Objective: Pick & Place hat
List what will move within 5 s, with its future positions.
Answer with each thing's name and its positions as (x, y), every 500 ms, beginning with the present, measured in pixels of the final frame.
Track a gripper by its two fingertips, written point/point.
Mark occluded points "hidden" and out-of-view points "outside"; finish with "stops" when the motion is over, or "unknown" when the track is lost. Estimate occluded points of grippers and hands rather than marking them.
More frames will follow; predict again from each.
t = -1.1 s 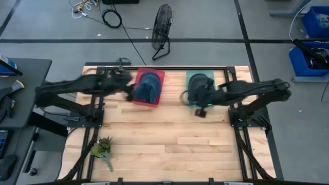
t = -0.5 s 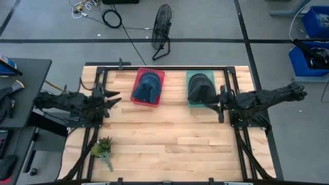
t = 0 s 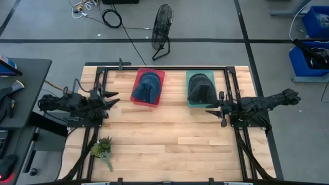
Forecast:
robot's left gripper: (118, 93)/(119, 98) (125, 99)/(126, 104) (126, 101)/(127, 106) stops

